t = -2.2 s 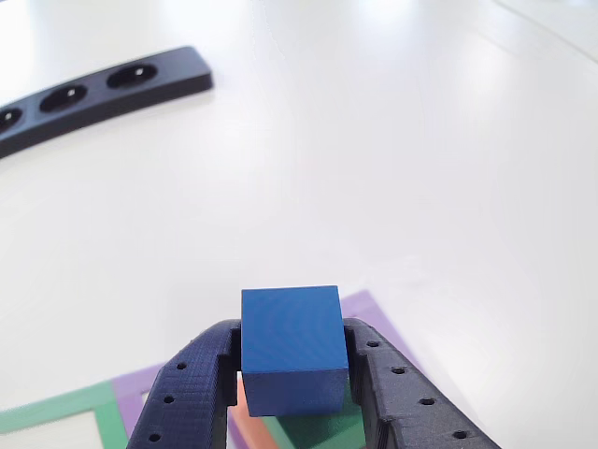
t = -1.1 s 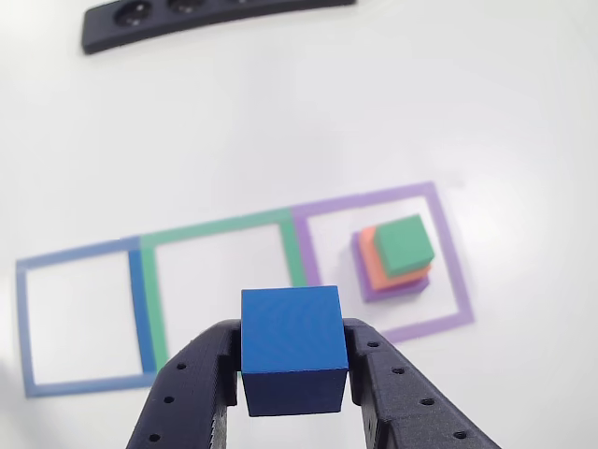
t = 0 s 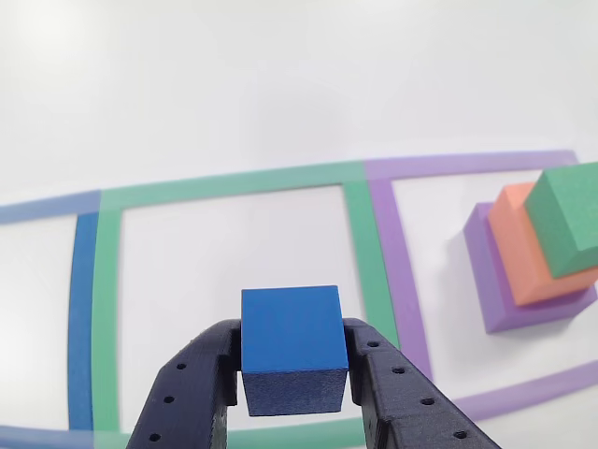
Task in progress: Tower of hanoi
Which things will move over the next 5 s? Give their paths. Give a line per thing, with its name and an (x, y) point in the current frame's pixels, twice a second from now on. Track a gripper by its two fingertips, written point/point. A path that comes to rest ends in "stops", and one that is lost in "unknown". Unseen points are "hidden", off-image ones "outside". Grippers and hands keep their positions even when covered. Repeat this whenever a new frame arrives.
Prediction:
small blue cube: (293, 351) (293, 351) (293, 351) (292, 358) (282, 363) (242, 354) (194, 305) (137, 268) (84, 338) (32, 407) (0, 447)
green cube: (576, 220) (596, 229) hidden hidden hidden hidden (473, 216) (328, 167) (274, 216) (221, 265) (194, 308)
black robot gripper: (235, 324)/(346, 322) (235, 324)/(346, 322) (235, 324)/(346, 322) (212, 323)/(345, 322) (200, 323)/(344, 322) (254, 325)/(344, 322) (289, 326)/(344, 322) (264, 328)/(344, 322) (193, 331)/(344, 322) (121, 334)/(344, 322) (73, 337)/(344, 322)

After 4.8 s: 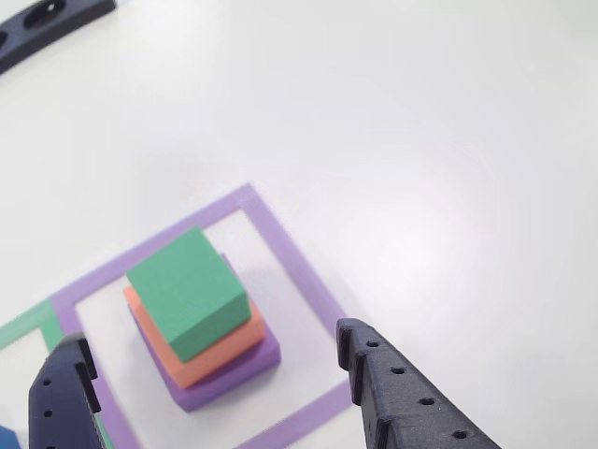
small blue cube: (0, 447) hidden hidden hidden hidden hidden hidden hidden (148, 334) hidden (328, 285)
green cube: (189, 295) (201, 327) (209, 348) (204, 348) (237, 360) (263, 358) (268, 351) (273, 343) stops
black robot gripper: (79, 336)/(344, 322) (66, 338)/(344, 322) (55, 340)/(344, 322) (55, 340)/(344, 322) (55, 340)/(344, 322) (83, 336)/(344, 322) (130, 331)/(345, 322) (177, 325)/(345, 322) (196, 323)/(346, 322) stops

